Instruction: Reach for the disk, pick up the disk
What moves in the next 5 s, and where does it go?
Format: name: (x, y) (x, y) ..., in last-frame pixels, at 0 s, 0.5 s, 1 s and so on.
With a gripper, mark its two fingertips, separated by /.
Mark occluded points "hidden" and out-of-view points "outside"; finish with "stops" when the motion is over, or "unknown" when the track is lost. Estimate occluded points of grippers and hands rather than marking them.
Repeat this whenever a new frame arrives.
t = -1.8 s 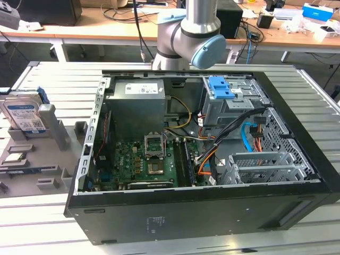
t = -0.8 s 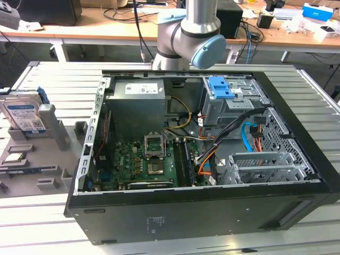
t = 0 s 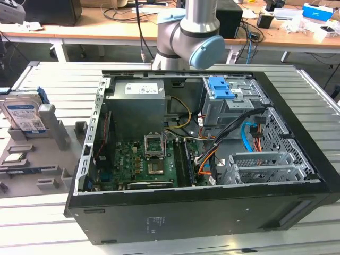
black two-finger gripper: outside outside (0, 92)/(10, 84) (1, 95)/(10, 86) (2, 98)/(10, 90) (3, 104)/(12, 94) (6, 107)/(14, 97) (8, 111)/(16, 101) (9, 112)/(17, 102) (11, 112)/(16, 104) (11, 111)/(16, 105)

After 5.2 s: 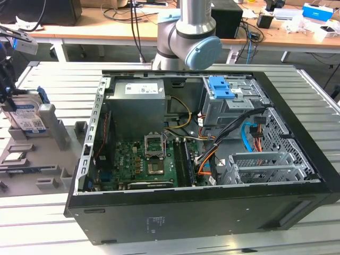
hard disk in blue caddy: (28, 114) (28, 114) (27, 113) (27, 112) (26, 110) (25, 108) (24, 105) (22, 100) (20, 96) (18, 91) (16, 88)
black two-finger gripper: (11, 111)/(15, 105) (11, 111)/(15, 105) (11, 110)/(15, 105) (10, 109)/(14, 103) (9, 107)/(13, 102) (8, 106)/(12, 100) (5, 102)/(10, 96) (3, 97)/(7, 91) (1, 92)/(5, 86) (0, 88)/(3, 82) outside

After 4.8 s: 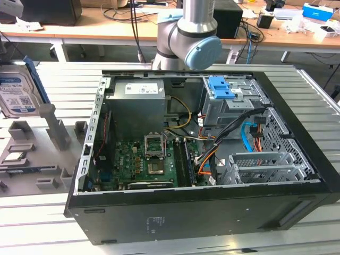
hard disk in blue caddy: (17, 90) (15, 86) (14, 81) (12, 76) (11, 72) (9, 67) (8, 62) (6, 58) (5, 54) (3, 50) (3, 46)

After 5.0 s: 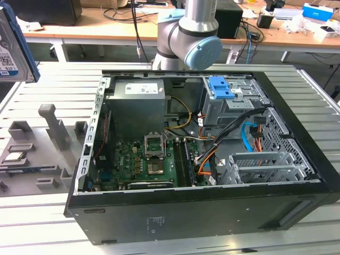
hard disk in blue caddy: (3, 46) (2, 41) (1, 36) (1, 32) (1, 27) (0, 22) (0, 18) (1, 18) (3, 18) (8, 18) (14, 18)

